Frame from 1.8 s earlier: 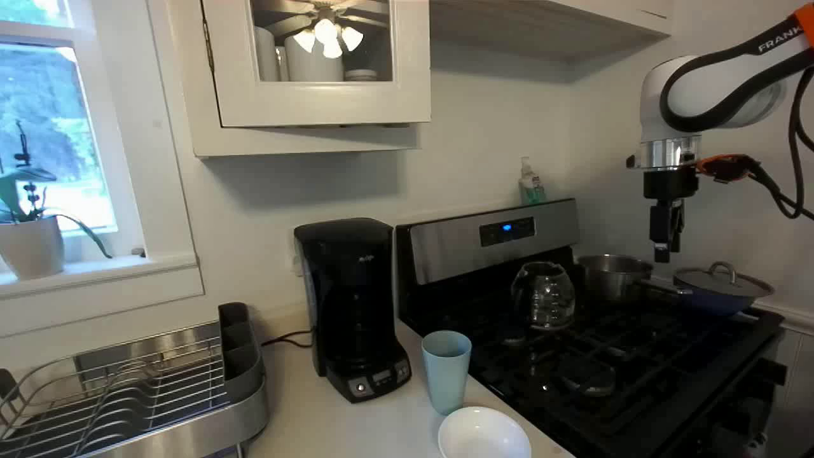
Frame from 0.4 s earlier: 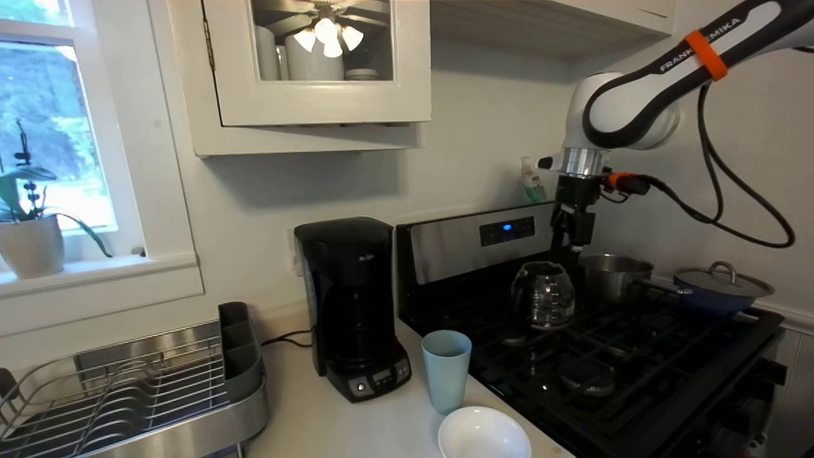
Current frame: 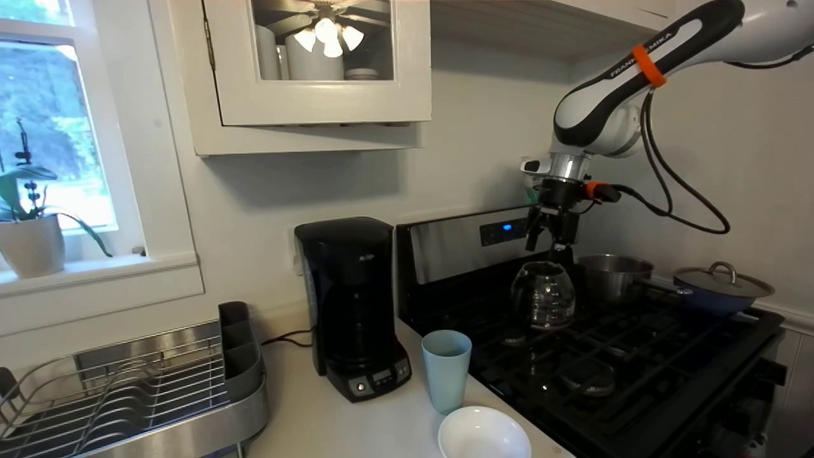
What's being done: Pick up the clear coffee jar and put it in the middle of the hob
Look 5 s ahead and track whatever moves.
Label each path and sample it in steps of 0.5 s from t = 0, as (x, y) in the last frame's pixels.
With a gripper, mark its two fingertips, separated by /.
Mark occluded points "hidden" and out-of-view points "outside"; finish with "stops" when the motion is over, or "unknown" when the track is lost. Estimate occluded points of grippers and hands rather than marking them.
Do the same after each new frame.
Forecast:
gripper: (532, 252)/(553, 261) (526, 252)/(548, 262) (521, 265)/(545, 276) (514, 276)/(539, 292) (508, 282)/(534, 300) (510, 283)/(536, 300) (510, 285)/(531, 300) (512, 295)/(520, 301) (513, 293)/(513, 294) stops

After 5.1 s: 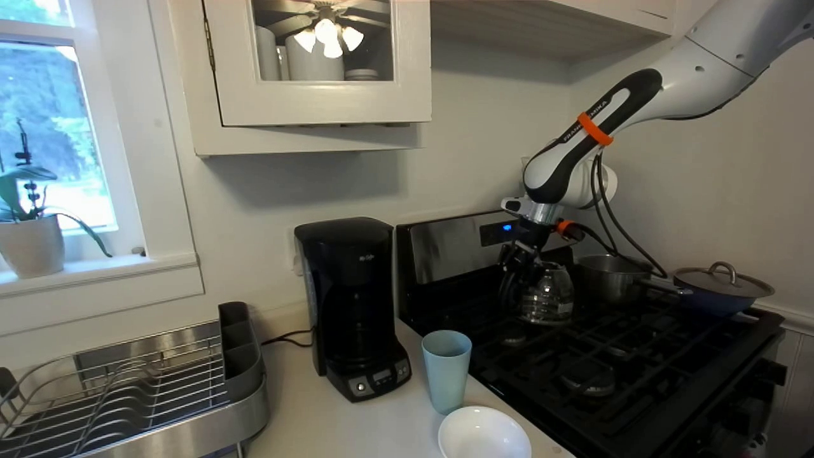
clear glass coffee jar: (539, 293) (540, 295) (541, 296) (542, 296) (542, 295) (536, 293) (530, 291) (529, 291) (527, 292) stops
gripper: (511, 288)/(511, 288) (508, 284)/(518, 292) (507, 277)/(526, 292) (510, 283)/(522, 292) (512, 285)/(520, 291) (507, 281)/(513, 288) (501, 277)/(505, 285) (501, 277)/(504, 285) (500, 275)/(505, 282) stops

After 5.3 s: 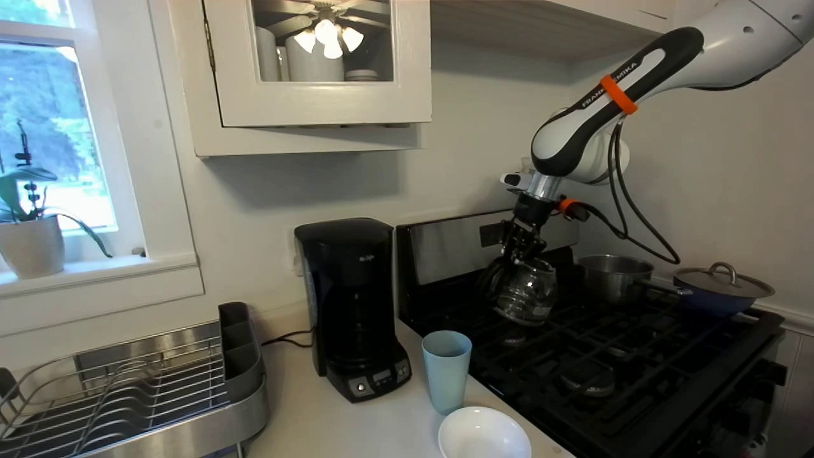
clear glass coffee jar: (521, 290) (520, 289) (511, 298) (512, 304) (525, 302) (541, 297) (567, 294) (603, 290) (632, 292) stops
gripper: (504, 266)/(511, 272) (502, 264)/(512, 270) (497, 271)/(509, 277) (501, 276)/(513, 282) (510, 275)/(523, 281) (527, 271)/(539, 276) (553, 264)/(565, 270) (582, 260)/(594, 265) (613, 260)/(625, 264) (614, 267)/(625, 272) (610, 268)/(621, 274)

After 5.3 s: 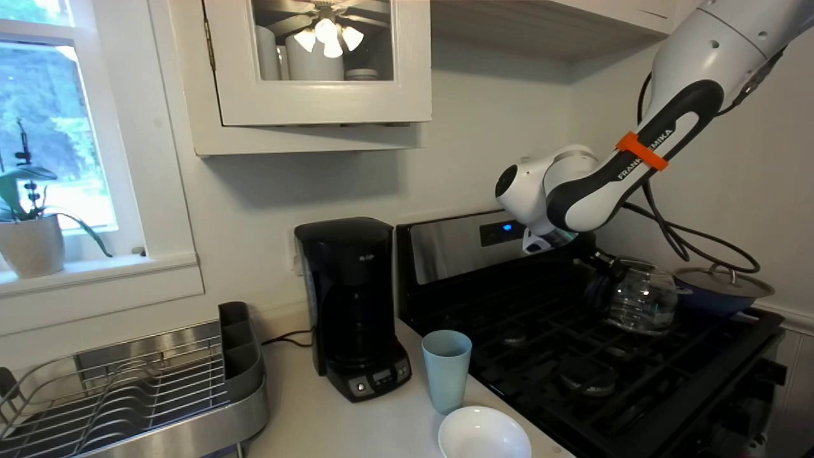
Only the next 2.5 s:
gripper: (609, 271)/(620, 277) (610, 276)/(620, 282) (610, 277)/(620, 282) (601, 273)/(625, 285) (587, 277)/(614, 288) (559, 237)/(578, 247)

